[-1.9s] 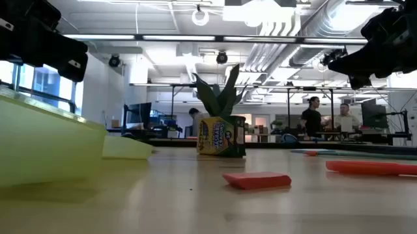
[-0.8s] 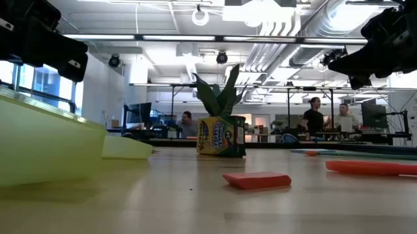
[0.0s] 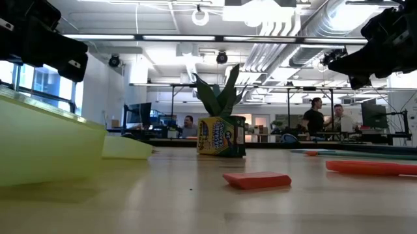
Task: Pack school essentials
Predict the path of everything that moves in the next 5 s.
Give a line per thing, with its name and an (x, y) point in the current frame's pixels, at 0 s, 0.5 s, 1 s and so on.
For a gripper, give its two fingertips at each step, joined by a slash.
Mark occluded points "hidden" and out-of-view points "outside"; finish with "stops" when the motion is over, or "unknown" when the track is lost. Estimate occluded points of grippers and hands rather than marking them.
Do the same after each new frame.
robot's left gripper: (88, 51)/(88, 51) (88, 51)/(88, 51) (88, 51)/(88, 51) (88, 51)/(88, 51) (88, 51)/(88, 51) (88, 51)/(88, 51) (88, 51)/(88, 51) (88, 51)/(88, 51) (90, 51)/(90, 51) (103, 61)/(97, 55) (106, 60)/(100, 54)

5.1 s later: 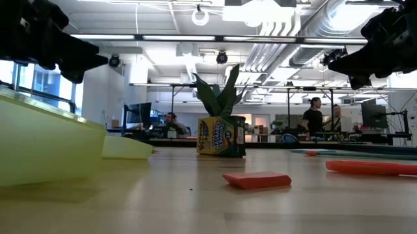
orange pencil: (93, 155) (93, 155) (93, 155) (93, 155) (93, 155) (93, 155) (93, 155) (93, 155) (93, 155) (93, 155) (91, 139)
robot's left gripper: (106, 58)/(101, 51) (106, 41)/(105, 38) (102, 64)/(104, 62) (86, 94)/(88, 94) (77, 120)/(75, 123) (70, 132)/(67, 136) (70, 142)/(67, 147) (69, 147)/(67, 150) (69, 149)/(69, 149) (72, 146)/(71, 147) (71, 135)/(71, 136)

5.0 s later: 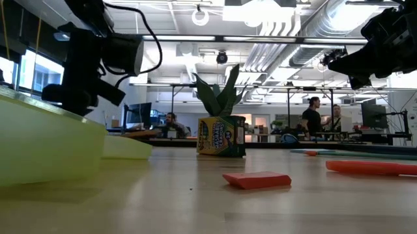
orange pencil: (91, 139) (73, 118) (59, 69) (45, 21) (35, 13) (25, 41) hidden hidden hidden hidden hidden
robot's left gripper: (71, 135)/(71, 136) (54, 119)/(54, 119) (21, 83)/(20, 82) outside outside outside outside outside outside (29, 60)/(17, 50) (107, 2)/outside

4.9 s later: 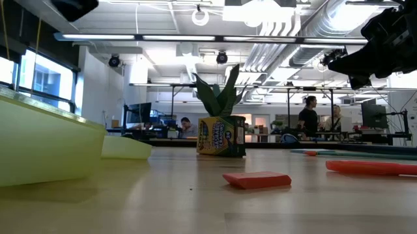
red-orange pen: (387, 169) (387, 169) (387, 169) (387, 169) (387, 169) (387, 169) (387, 169) (387, 169) (389, 169) (390, 169) (375, 165)
robot's left gripper: (101, 10)/(96, 2) (116, 19)/(113, 16) (130, 41)/(128, 36) (129, 52)/(128, 48) (131, 55)/(130, 51) (133, 58)/(132, 54) (134, 56)/(133, 53) (133, 58)/(132, 54) (131, 61)/(131, 58) (131, 61)/(131, 58) (127, 68)/(126, 65)
robot's right gripper: (328, 69)/(328, 69) (326, 67)/(326, 67) (329, 45)/(329, 45) (323, 25)/(323, 25) (313, 43)/(313, 43) (348, 70)/(348, 70) (389, 130)/(373, 129) (374, 160)/(355, 154) (379, 183)/(360, 175) (373, 182)/(371, 181) (355, 173)/(353, 172)

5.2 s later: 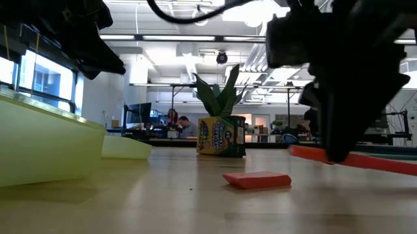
red-orange pen: (365, 162) (304, 109) (192, 7) hidden hidden hidden (29, 23) (23, 59) (26, 77) hidden hidden
robot's left gripper: (123, 72)/(122, 69) (109, 85)/(107, 82) (98, 91)/(95, 87) (95, 92)/(92, 89) (92, 97)/(89, 94) (92, 97)/(89, 94) (93, 97)/(90, 94) (93, 97)/(90, 94) (93, 97)/(90, 94) (93, 97)/(90, 94) (97, 97)/(95, 94)
robot's right gripper: (328, 162)/(326, 162) (250, 87)/(249, 90) outside outside outside outside outside outside outside/(1, 58) outside/(11, 66) (5, 31)/(24, 50)

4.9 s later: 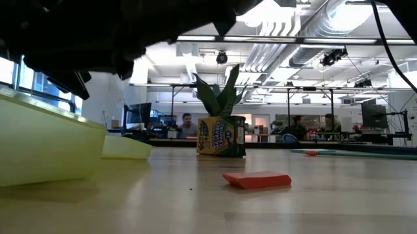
robot's left gripper: (93, 97)/(90, 94) (103, 97)/(102, 95) (109, 98)/(108, 97) (108, 97)/(112, 98) (106, 102)/(113, 103) (98, 108)/(104, 110) (96, 115)/(101, 117) (89, 128)/(93, 130) (90, 134)/(95, 137) stops
robot's right gripper: (4, 41)/(23, 58) outside/(16, 6) outside (169, 42)/(169, 44) (204, 29)/(203, 29) (225, 60)/(223, 61) (239, 72)/(239, 74) (241, 67)/(243, 70) stops

